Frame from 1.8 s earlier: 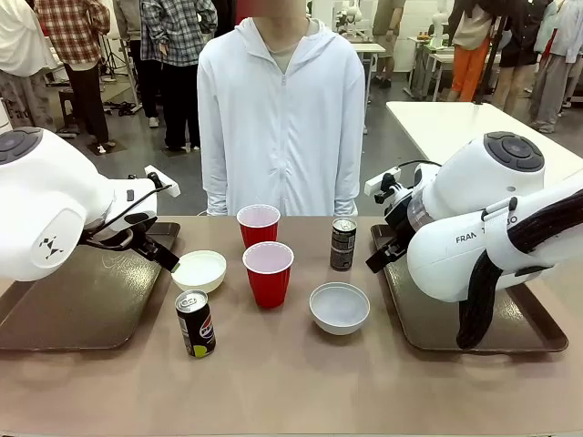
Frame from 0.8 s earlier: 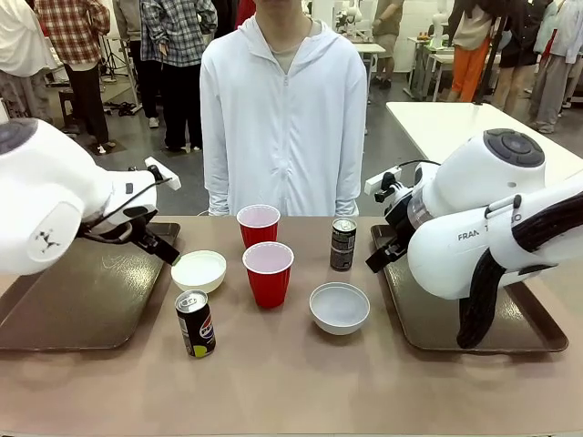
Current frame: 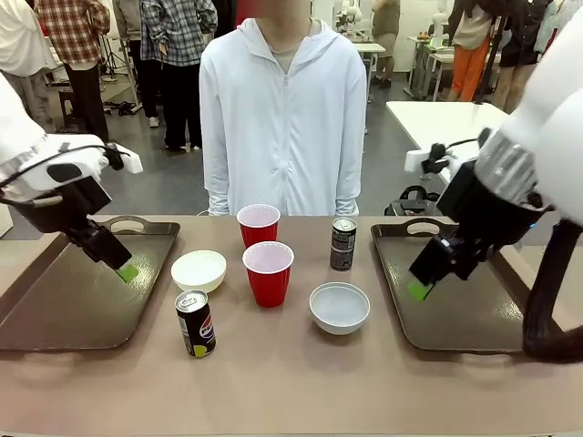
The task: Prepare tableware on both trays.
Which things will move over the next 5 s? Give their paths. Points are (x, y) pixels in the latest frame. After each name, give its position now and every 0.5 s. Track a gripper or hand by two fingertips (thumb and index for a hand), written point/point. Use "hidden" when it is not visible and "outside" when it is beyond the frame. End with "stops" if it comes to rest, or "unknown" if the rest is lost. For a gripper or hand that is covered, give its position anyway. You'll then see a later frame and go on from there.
red plastic cup: (259, 229) (259, 229) (259, 229) (259, 229) (259, 229) (259, 229) (250, 213) (236, 185) (222, 158) (138, 192) (78, 228)
human hand on the left: outside outside outside outside (231, 201)/(227, 208) (242, 213)/(232, 233) (244, 206)/(231, 234) (235, 180)/(225, 208) (225, 154)/(219, 182) (155, 192)/(137, 205) (110, 229)/(84, 226)
robot's left gripper: (132, 279)/(105, 260) (94, 223)/(79, 227) outside outside outside stops
robot's right gripper: (457, 277)/(415, 295) (492, 243)/(461, 242) (580, 266)/(553, 252) outside outside outside outside outside/(572, 272) (512, 251)/(463, 240) (426, 247)/(378, 246) (403, 267)/(355, 268)

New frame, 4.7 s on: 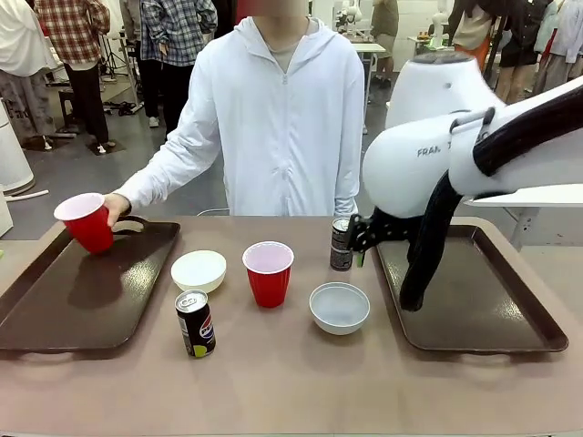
red plastic cup: (86, 222) (76, 230) stops
grey bowl: (339, 308) (339, 308) (339, 308) (339, 308) (340, 308) (338, 300) (339, 301) (363, 277) (479, 291) (484, 274) (485, 268)
dark grey drink can: (343, 244) (343, 244) (343, 244) (343, 244) (343, 244) (343, 244) (343, 244) (343, 244) (343, 244) (369, 228) (395, 226)
human hand on the right: outside outside outside outside outside outside outside (310, 192)/(312, 200) (326, 237)/(352, 245) (353, 224)/(378, 231) outside
robot's right gripper: (409, 262)/(361, 263) (406, 267)/(358, 268) (390, 278)/(346, 280) (364, 294)/(355, 295) (365, 298)/(363, 298) (363, 296)/(362, 296) (366, 295)/(365, 295) (393, 269)/(391, 270) (507, 277)/(505, 278) (529, 259)/(528, 259) (499, 270)/(498, 271)

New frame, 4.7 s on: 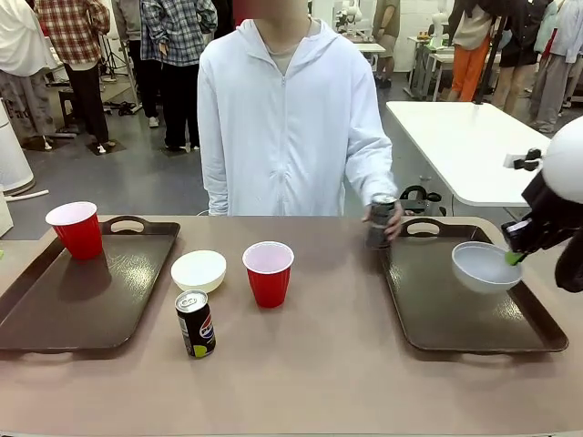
grey bowl: (486, 267) (485, 269) (483, 271) (478, 273) (459, 279) (440, 286) stops
dark grey drink can: (380, 222) (405, 229) (431, 236) (451, 241) stops
human hand on the left: outside outside outside outside outside outside outside outside outside (220, 225)/(205, 237) (216, 311)/(162, 328)
robot's right gripper: (512, 262)/(510, 262) (506, 267)/(505, 267) (535, 264)/(534, 264) (505, 265)/(504, 265) (469, 274)/(467, 274) (469, 281)/(453, 282) (485, 286)/(448, 286) (504, 281)/(455, 280) (516, 279)/(464, 278) stops

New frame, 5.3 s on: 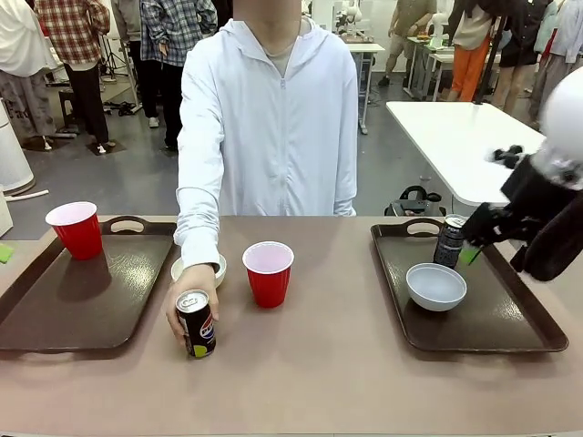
black Pepsi can: (196, 323) (203, 263) (249, 94) (271, 75) (223, 176) (137, 229) (121, 239) stops
human hand on the left: (217, 318)/(180, 335) (217, 249)/(187, 273) (233, 91)/(272, 98) (253, 69)/(290, 76) (237, 162)/(229, 170) (150, 224)/(128, 232) (170, 225)/(153, 233) (218, 212)/(210, 218) outside outside outside
robot's left gripper: (7, 259)/outside (31, 260)/(5, 250) (90, 273)/(61, 253) (138, 276)/(111, 252) (149, 275)/(123, 250) (49, 273)/(34, 239) (41, 262)/(21, 232) (133, 256)/(100, 241) (163, 276)/(127, 264) (179, 263)/(144, 252) (194, 260)/(160, 252)
robot's right gripper: (514, 271)/(465, 265) (536, 262)/(510, 239) outside outside stops

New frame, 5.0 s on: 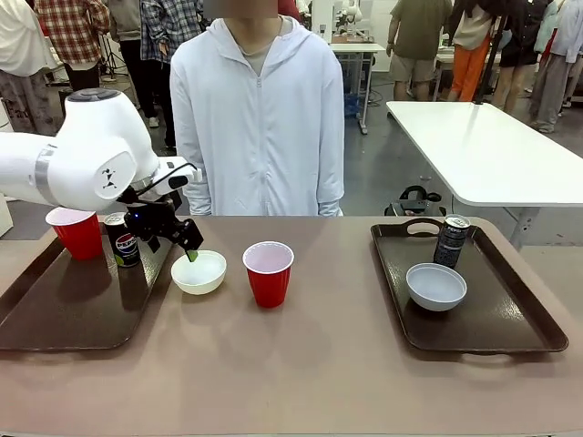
red plastic cup: (268, 273) (268, 273) (268, 273) (268, 273) (267, 273) (276, 223) (277, 125) (351, 188) (409, 240) stops
white bowl: (199, 272) (200, 273) (201, 276) (200, 279) (175, 278) (106, 261) (54, 256) (40, 258) (51, 274) (56, 286) (57, 293)
human hand on the right: outside outside outside (310, 229)/(316, 239) (276, 257)/(289, 277) (278, 218)/(291, 247) (281, 127)/(280, 151) (351, 182)/(364, 202) (386, 236)/(426, 242) (397, 199)/(404, 202) outside
robot's left gripper: (194, 260)/(160, 252) (194, 279)/(172, 272) (187, 280)/(180, 277) (183, 274)/(181, 274) (160, 274)/(158, 274) (91, 258)/(90, 258) (34, 254)/(32, 253) (20, 259)/(19, 259) (30, 276)/(28, 276) (36, 288)/(34, 288) (49, 290)/(21, 290)

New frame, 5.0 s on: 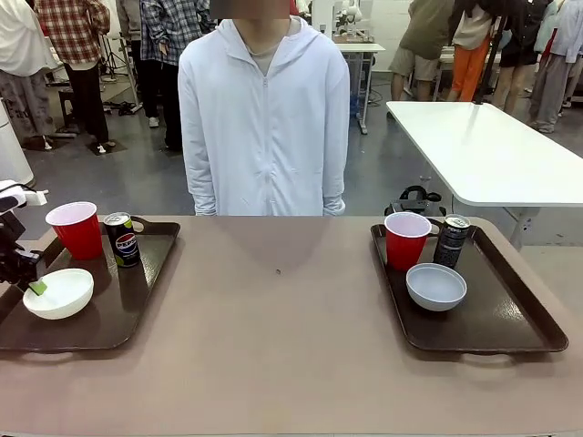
robot's left gripper: (49, 290)/(21, 290) (56, 282)/(28, 282) (47, 264)/(9, 263) (20, 262)/outside (21, 263)/outside (21, 263)/outside (10, 205)/outside outside outside outside outside

